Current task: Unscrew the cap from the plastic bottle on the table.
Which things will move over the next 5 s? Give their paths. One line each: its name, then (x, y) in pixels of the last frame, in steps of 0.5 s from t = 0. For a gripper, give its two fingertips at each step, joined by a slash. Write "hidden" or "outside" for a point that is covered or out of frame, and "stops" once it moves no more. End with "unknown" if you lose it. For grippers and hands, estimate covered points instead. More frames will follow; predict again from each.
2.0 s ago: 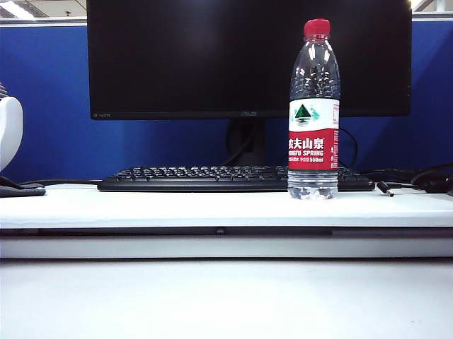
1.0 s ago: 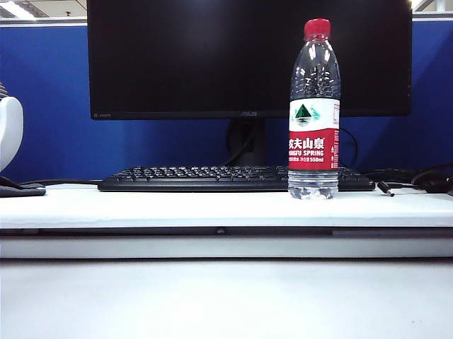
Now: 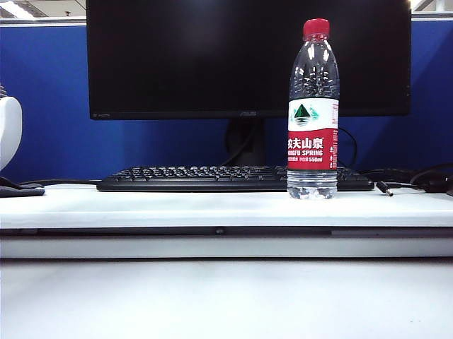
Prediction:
clear plastic water bottle with red and white label: (314, 115) (314, 115) (314, 115) (314, 115) (314, 115) (316, 116) (334, 114) (369, 109) stops
red bottle cap: (317, 28) (317, 28) (317, 28) (317, 28) (317, 28) (319, 28) (336, 21) (372, 3) stops
left gripper: outside (294, 94)/(266, 105) (315, 101)/(268, 111) (340, 117)/(287, 124) (357, 130)/(303, 135) (343, 137)/(303, 138) (361, 136)/(323, 137) (406, 131)/(362, 136) stops
right gripper: outside outside outside outside outside outside outside (425, 7)/(433, 25) (370, 0)/(391, 6) (341, 3)/(368, 7) (347, 14)/(368, 16)

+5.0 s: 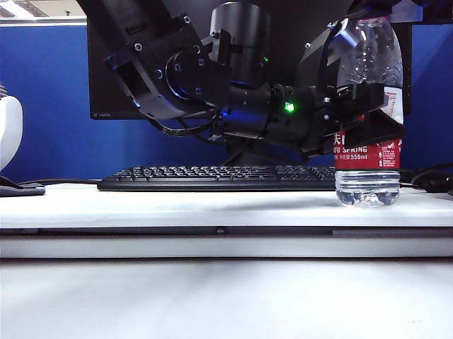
clear plastic water bottle with red and white label: (369, 109) (370, 108) (384, 106) (380, 105) (380, 105) (383, 106) (370, 109) stops
red bottle cap: (372, 3) (372, 3) hidden hidden (374, 0) (385, 0) (372, 3) stops
left gripper: (406, 131)/(362, 136) (405, 131)/(362, 135) (420, 129)/(375, 134) (418, 128)/(373, 133) (418, 129)/(372, 134) (418, 131)/(374, 135) (404, 133)/(362, 137) stops
right gripper: (347, 14)/(368, 17) (348, 13)/(371, 16) (365, 5)/(389, 12) (350, 2)/(380, 13) (354, 0)/(375, 13) (378, 0)/(389, 14) outside (375, 0)/(393, 10) (360, 4)/(381, 17) (354, 8)/(375, 16) (356, 8)/(373, 15)

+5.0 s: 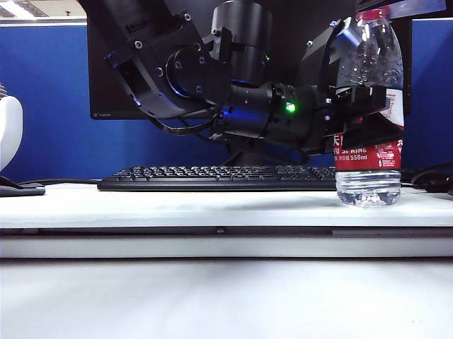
red bottle cap: (372, 4) (360, 9) (365, 6) (365, 6) (365, 6) (366, 6) (367, 5) (370, 4) (387, 2) (375, 1) (372, 1)
left gripper: (403, 133)/(362, 137) (394, 133)/(354, 136) (398, 133)/(356, 137) (398, 133)/(357, 137) (399, 133)/(357, 137) (400, 133)/(358, 137) (401, 133)/(359, 137) (403, 133)/(360, 137) (410, 133)/(367, 136) stops
right gripper: (355, 8)/(374, 15) (361, 13)/(370, 19) (378, 5)/(398, 21) (355, 3)/(394, 14) (335, 3)/(390, 8) (346, 13)/(381, 15) (345, 10)/(368, 12) (347, 6)/(371, 10) (378, 0)/(396, 8) (367, 0)/(385, 7) (365, 0)/(382, 7)

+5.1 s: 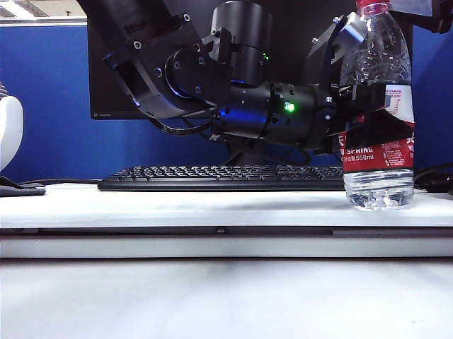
red bottle cap: (372, 1) (372, 1) (370, 3) (370, 3) (370, 3) (370, 3) (369, 4) (372, 4) (383, 1) (395, 0) hidden
right gripper: (365, 0)/(382, 7) (382, 0)/(389, 16) outside outside outside (355, 1)/(389, 1) (351, 3)/(382, 4) (356, 2)/(381, 5) (369, 0)/(391, 2) (386, 0)/(405, 3) outside

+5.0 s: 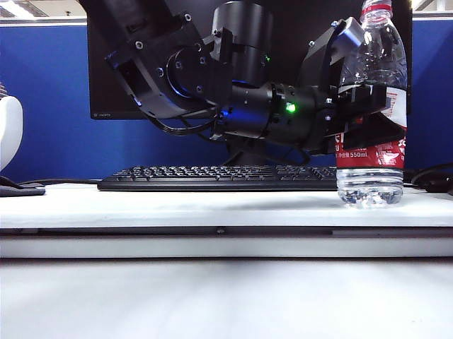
red bottle cap: hidden (431, 25) (425, 180) (430, 190) stops
left gripper: (405, 133)/(362, 137) (404, 133)/(362, 137) (403, 132)/(362, 136) (403, 132)/(362, 136) (402, 133)/(361, 137) (401, 133)/(360, 137) (400, 136)/(358, 140) (401, 149)/(352, 151) (410, 160)/(352, 162) (401, 153)/(344, 157) (385, 138)/(334, 148)
right gripper: outside (420, 10)/(435, 11) (413, 80)/(435, 89) outside outside outside outside outside outside outside outside

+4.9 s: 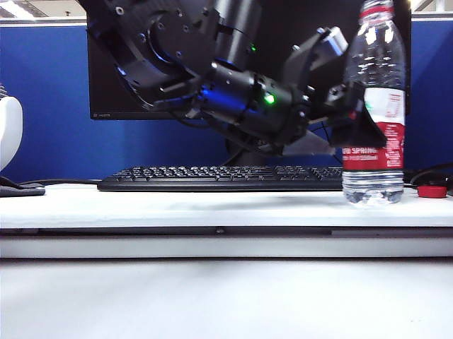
left gripper: (387, 141)/(335, 150) (377, 127)/(328, 139) (365, 115)/(319, 129) outside outside outside outside outside outside outside outside

